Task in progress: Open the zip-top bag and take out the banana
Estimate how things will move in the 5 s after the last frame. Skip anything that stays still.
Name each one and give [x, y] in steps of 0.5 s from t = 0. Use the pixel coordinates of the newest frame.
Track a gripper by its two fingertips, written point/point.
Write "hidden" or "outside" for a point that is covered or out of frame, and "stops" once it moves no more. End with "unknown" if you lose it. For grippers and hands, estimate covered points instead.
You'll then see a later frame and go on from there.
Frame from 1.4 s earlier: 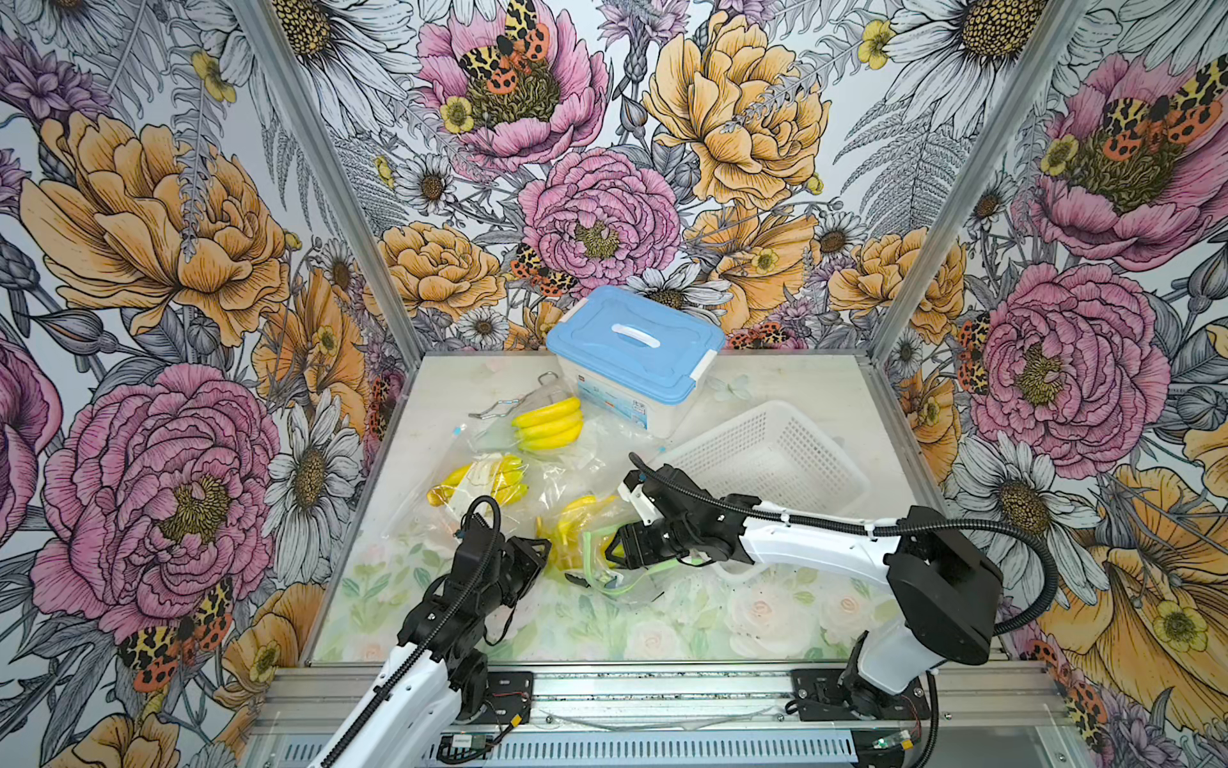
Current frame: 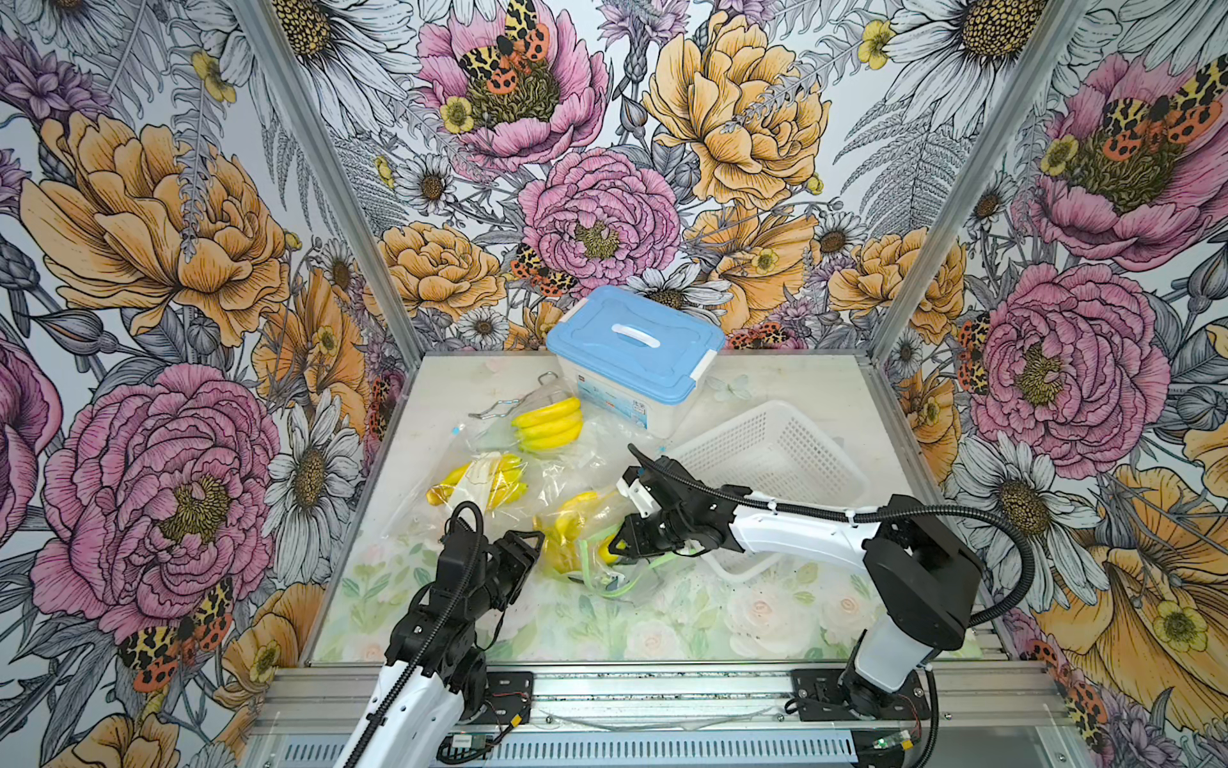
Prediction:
yellow banana bunch: [585, 532] [587, 532] [589, 532] [591, 532] [602, 541] [611, 541] [626, 528] [609, 544] [593, 561] [596, 564] [609, 553]
robot's left gripper: [528, 563]/[542, 536] [523, 552]/[537, 524] [532, 543]/[546, 518] [540, 533]/[545, 525] [542, 536]/[545, 533] [542, 528]/[543, 526] [528, 517]/[529, 516] [523, 519]/[524, 518] [535, 520]/[536, 518] [511, 501]/[528, 481] [559, 500]/[579, 487]
robot's right gripper: [613, 547]/[619, 547] [626, 550]/[632, 549] [619, 542]/[624, 542] [617, 541]/[623, 542] [634, 550]/[640, 550] [640, 547]/[646, 546] [650, 529]/[656, 528] [644, 546]/[649, 542] [625, 565]/[628, 559] [627, 556]/[630, 549] [635, 541]/[639, 535]

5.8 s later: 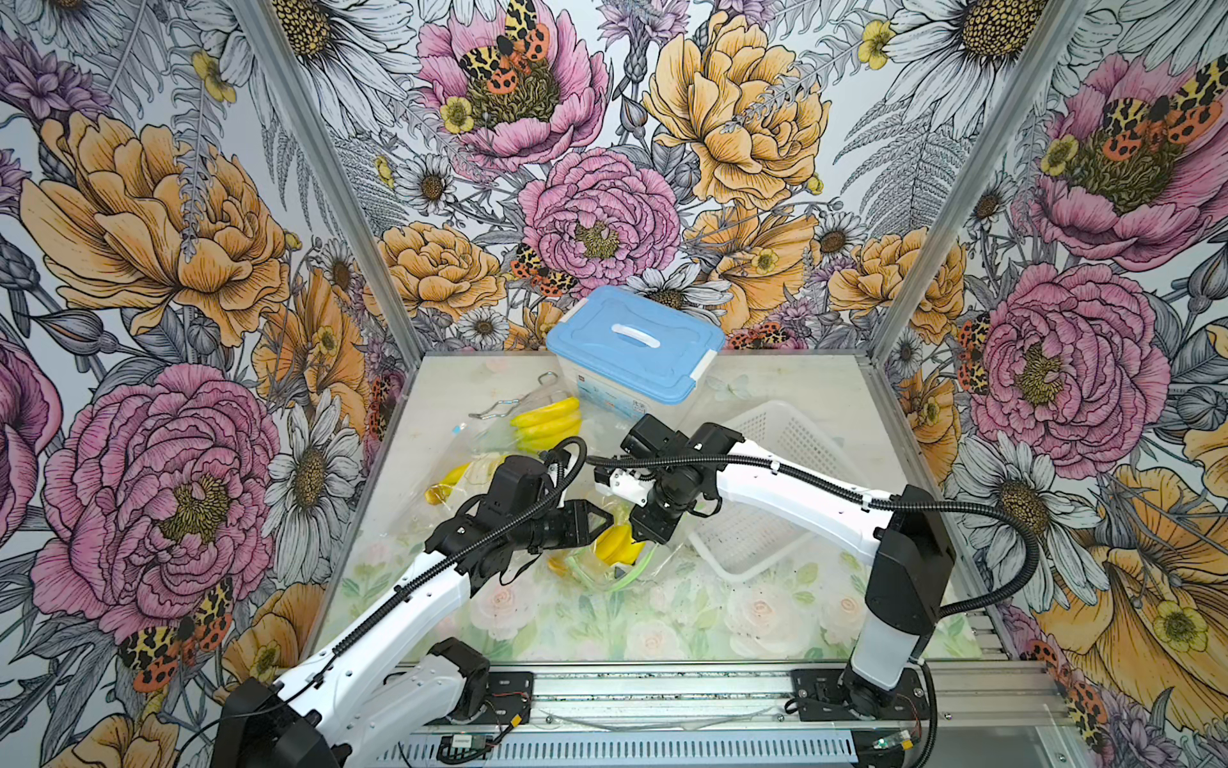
clear zip-top bag with green seal and panda print: [604, 547] [601, 545] [585, 555] [589, 550] [592, 544] [593, 541] [586, 536] [585, 534] [597, 521] [614, 499] [619, 487]
yellow banana bunch: [620, 543] [616, 540] [599, 545] [603, 537] [607, 528] [608, 522] [599, 517] [598, 513] [609, 501] [624, 482] [630, 468]
single yellow banana: [566, 563] [564, 561] [555, 568] [558, 564] [561, 560] [563, 556] [555, 550] [552, 547] [569, 533] [593, 509] [603, 496]
robot's left gripper: [600, 522]/[612, 521] [586, 500]/[595, 497] [555, 493]/[565, 488] [566, 501]/[594, 491] [574, 519]/[603, 513] [585, 522]/[600, 520] [586, 505]/[586, 505] [571, 503]/[572, 502] [573, 499]/[573, 498] [576, 496]/[577, 495] [603, 481]/[604, 481]
robot's right gripper: [637, 537]/[640, 530] [632, 542]/[635, 535] [624, 557]/[627, 550] [639, 546]/[642, 540] [628, 529]/[632, 523] [625, 529]/[628, 522] [617, 529]/[620, 523] [615, 535]/[619, 528] [626, 524]/[630, 517] [653, 486]/[658, 479] [658, 469]/[664, 464]

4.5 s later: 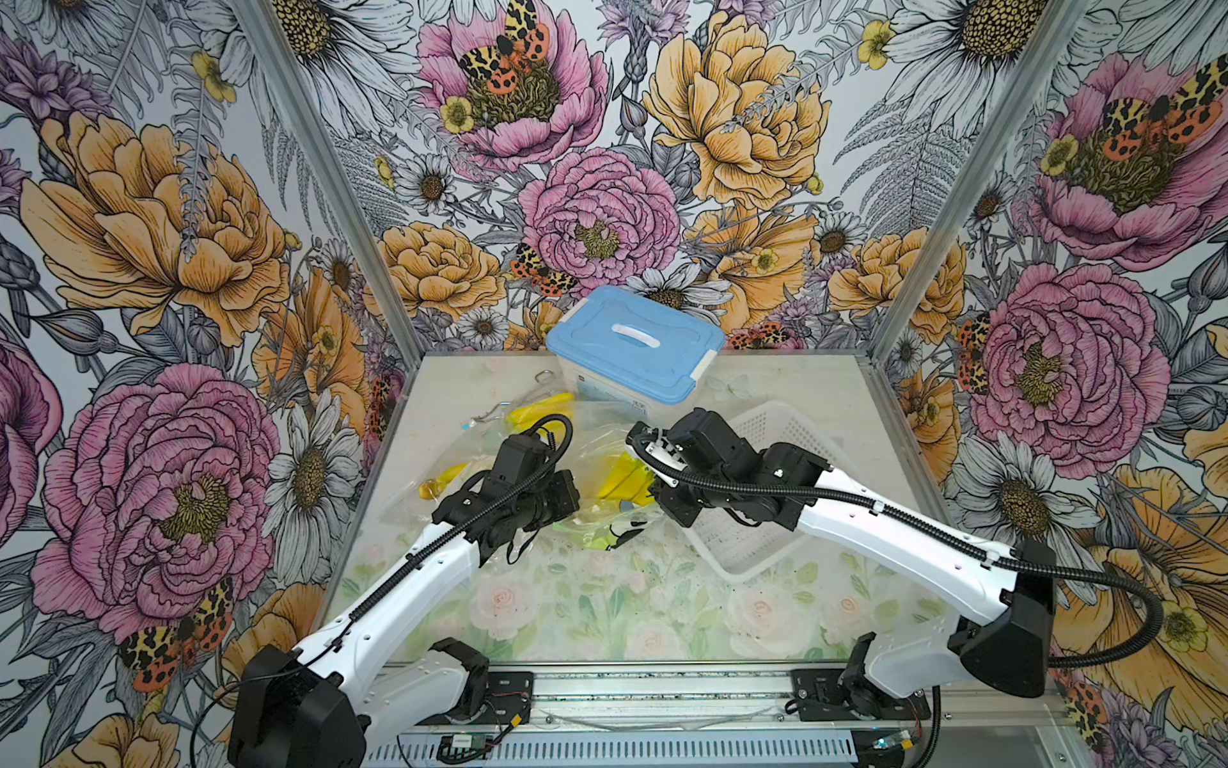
clear zip-top bag with green seal and panda print: [614, 499] [619, 487] [621, 474] [620, 465] [606, 463] [602, 461] [606, 458] [608, 456] [608, 452] [609, 452] [604, 468]
yellow banana bunch: [624, 482] [630, 468] [637, 457] [643, 447] [629, 436] [626, 432] [626, 432] [626, 432] [627, 432] [649, 434] [731, 432]
single yellow banana: [593, 509] [603, 496] [603, 482] [601, 474] [585, 463] [579, 459] [582, 458] [582, 456] [580, 454] [573, 459] hidden
robot's left gripper: [577, 496]/[577, 495] [603, 481]/[604, 481] [601, 480]/[602, 480] [587, 474]/[611, 471] [472, 501]/[511, 468] [502, 515]/[531, 479] [524, 503]/[546, 468] [542, 493]/[563, 467] [566, 482]/[568, 480] [552, 460]/[553, 459] [529, 471]/[530, 471]
robot's right gripper: [653, 486]/[658, 479] [658, 469]/[664, 464] [662, 455]/[669, 450] [672, 445]/[679, 440] [651, 442]/[658, 437] [647, 437]/[653, 434] [646, 441]/[652, 438] [645, 443]/[651, 441] [642, 439]/[648, 437] [671, 434]/[678, 433] [760, 438]/[767, 438]

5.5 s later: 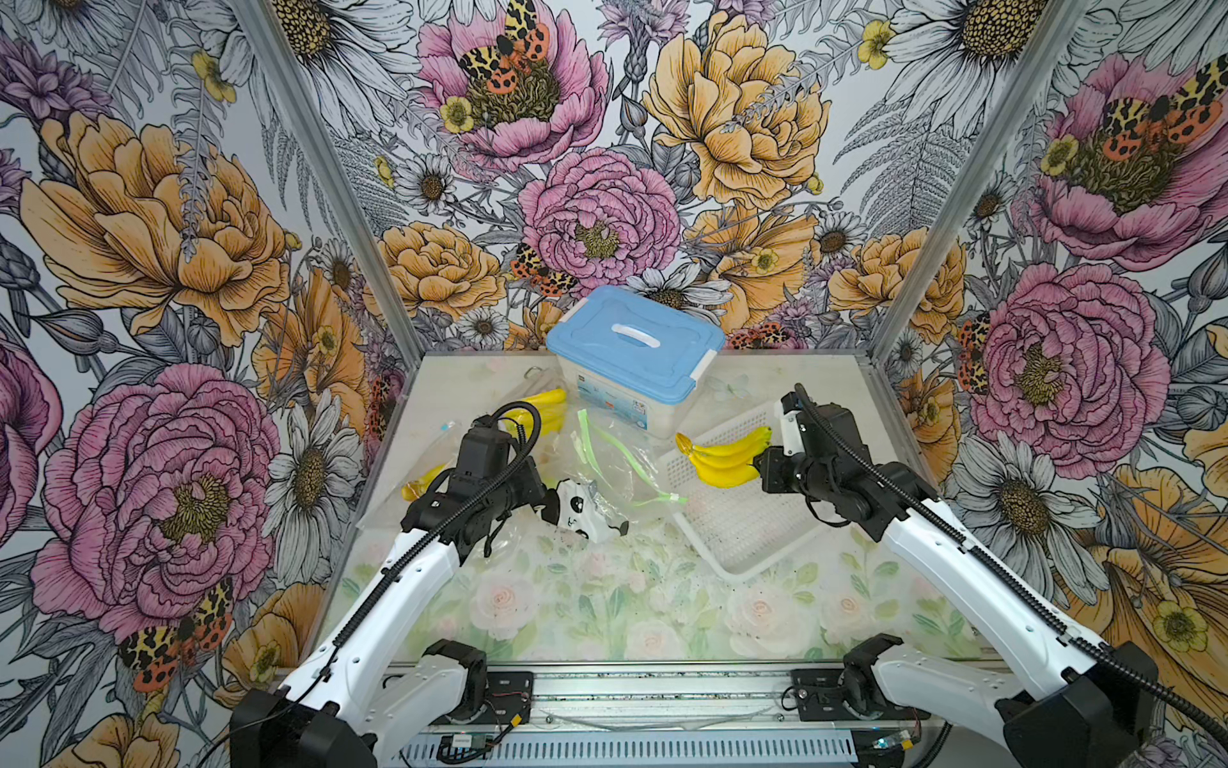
clear zip-top bag with green seal and panda print: [606, 482] [606, 484] [599, 503] [591, 522] [586, 526] [588, 518] [591, 512] [597, 507] [604, 507] [601, 501] [599, 496]
yellow banana bunch: [725, 459] [760, 507] [763, 502] [767, 496] [772, 489] [775, 486] [775, 486] [775, 484] stops
single yellow banana: hidden hidden hidden hidden [562, 516] [565, 510] [566, 506] [576, 499] stops
robot's left gripper: [531, 475]/[532, 475] [530, 479]/[530, 479] [532, 483]/[533, 483] [532, 518]/[532, 518] [499, 524]/[520, 501] [510, 516]/[534, 491] [522, 502]/[547, 478] [543, 481]/[569, 462] [564, 471]/[566, 470] [558, 467]/[559, 466] [549, 462]/[551, 461]
robot's right gripper: [756, 461]/[763, 461] [744, 480]/[776, 481] [645, 464]/[657, 461] [597, 515]/[603, 513] [624, 548]/[630, 545] [621, 527]/[637, 519] [614, 518]/[632, 510] [620, 531]/[635, 524] [624, 531]/[642, 523] [631, 505]/[653, 501] [611, 489]/[634, 489]

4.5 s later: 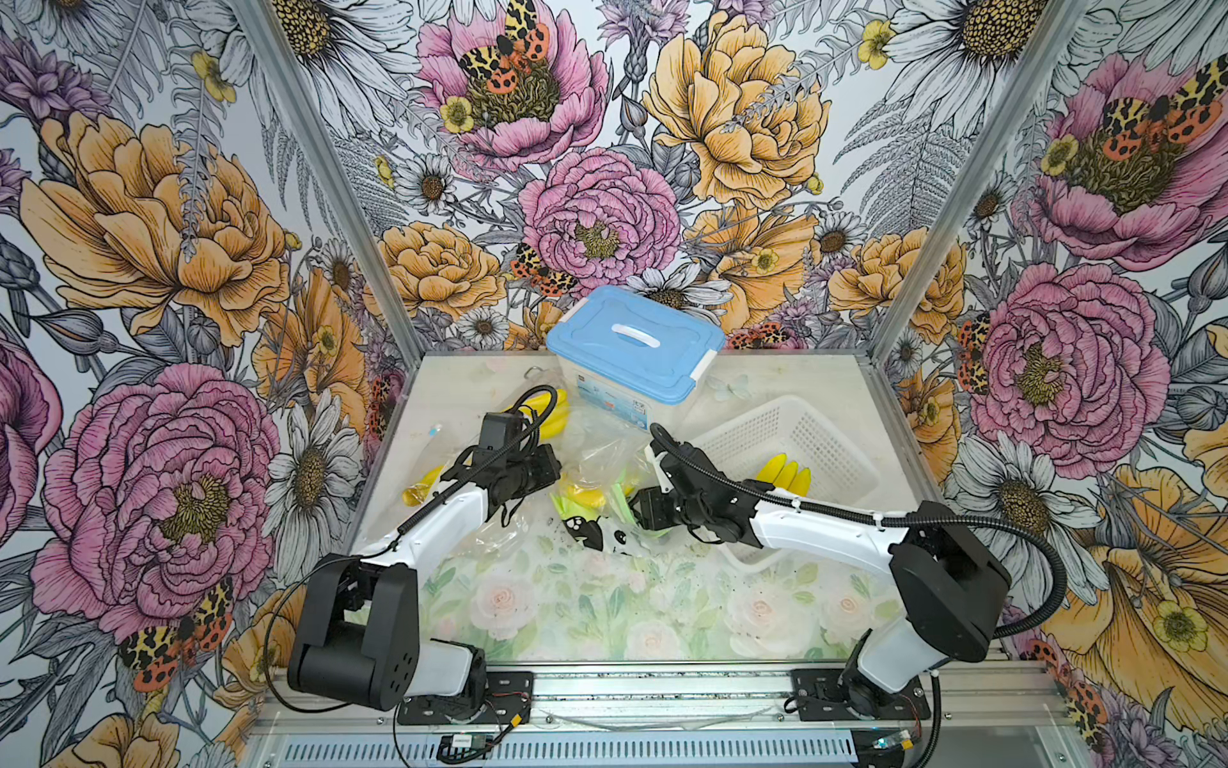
clear zip-top bag with green seal and panda print: [601, 501] [599, 496] [598, 488] [597, 479] [599, 476] [601, 478] [602, 484] [600, 484] [597, 504] [591, 518] [583, 525]
single yellow banana: [581, 495] [574, 493] [571, 487] [571, 477] [578, 474] [584, 476] [587, 482] [586, 482] [584, 509] [573, 528] [566, 546]
robot's left gripper: [558, 467]/[559, 466] [549, 462]/[551, 461] [550, 458]/[552, 457] [551, 450]/[552, 450] [550, 453]/[551, 452] [533, 464]/[561, 447] [529, 473]/[558, 450] [536, 460]/[545, 451] [523, 467]/[523, 466] [502, 490]/[503, 490] [511, 518]/[511, 518]
robot's right gripper: [631, 505]/[653, 501] [611, 489]/[634, 489] [605, 485]/[630, 488] [602, 470]/[622, 474] [607, 465]/[628, 471] [614, 460]/[624, 463] [626, 468]/[635, 470] [627, 470]/[636, 472] [633, 483]/[643, 484] [642, 495]/[654, 497] [588, 511]/[607, 511]

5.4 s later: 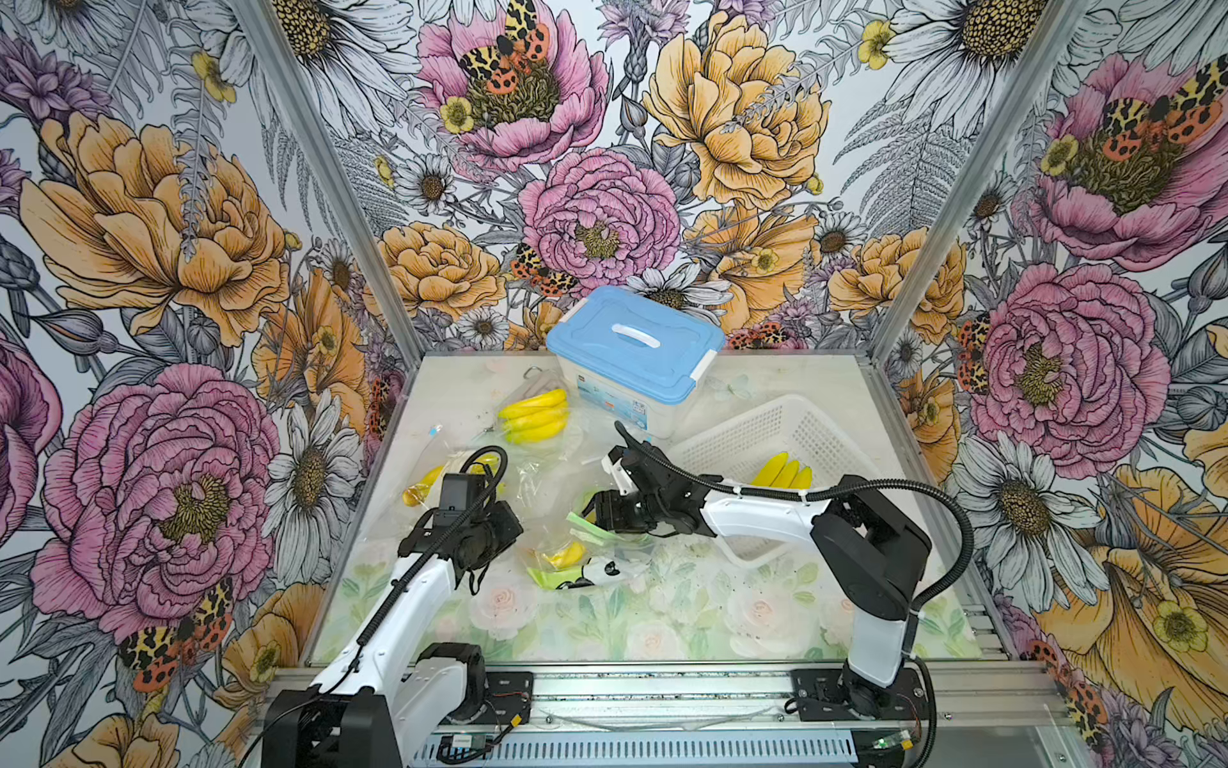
clear zip-top bag with green seal and panda print: [579, 528] [578, 540] [580, 546] [592, 535] [595, 538] [595, 538] [594, 540] [586, 537] [571, 529] [564, 533] [556, 538]
single yellow banana: [564, 555] [561, 564] [565, 569] [592, 558] [587, 561] [587, 561] [585, 561] [573, 555] [552, 545] [547, 550] [531, 555]
robot's left gripper: [513, 529]/[514, 528] [515, 529]/[516, 529] [528, 547]/[528, 546] [548, 570]/[550, 568] [524, 554]/[545, 525] [530, 493]/[570, 481] [560, 509]/[590, 503] [575, 504]/[576, 504] [577, 487]/[577, 487] [587, 493]/[587, 493] [555, 499]/[567, 490]
robot's right gripper: [578, 521]/[602, 522] [597, 548]/[613, 548] [590, 539]/[609, 538] [577, 490]/[597, 490] [599, 511]/[617, 511] [598, 512]/[616, 512] [598, 513]/[616, 512] [594, 519]/[612, 518] [588, 532]/[608, 530] [566, 532]/[588, 529] [550, 542]/[575, 537]

